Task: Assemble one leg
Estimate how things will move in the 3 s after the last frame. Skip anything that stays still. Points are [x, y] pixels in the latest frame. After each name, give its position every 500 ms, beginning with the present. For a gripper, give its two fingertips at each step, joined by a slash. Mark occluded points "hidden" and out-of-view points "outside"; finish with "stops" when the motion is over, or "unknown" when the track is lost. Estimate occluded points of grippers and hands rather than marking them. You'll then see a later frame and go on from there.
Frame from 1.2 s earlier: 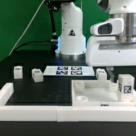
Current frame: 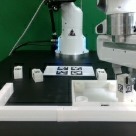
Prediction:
white table leg with tags: [125, 89] [126, 89] [125, 88] [125, 88] [124, 88] [122, 89] [122, 89]
white square tabletop: [103, 95] [103, 94] [102, 94] [102, 94] [102, 94] [100, 94] [100, 94]
gripper: [122, 81]/[129, 83] [124, 81]/[128, 84] [118, 80]/[135, 85] [114, 82]/outside [110, 86]/[135, 84] [117, 85]/[128, 84] [117, 84]/[129, 85]

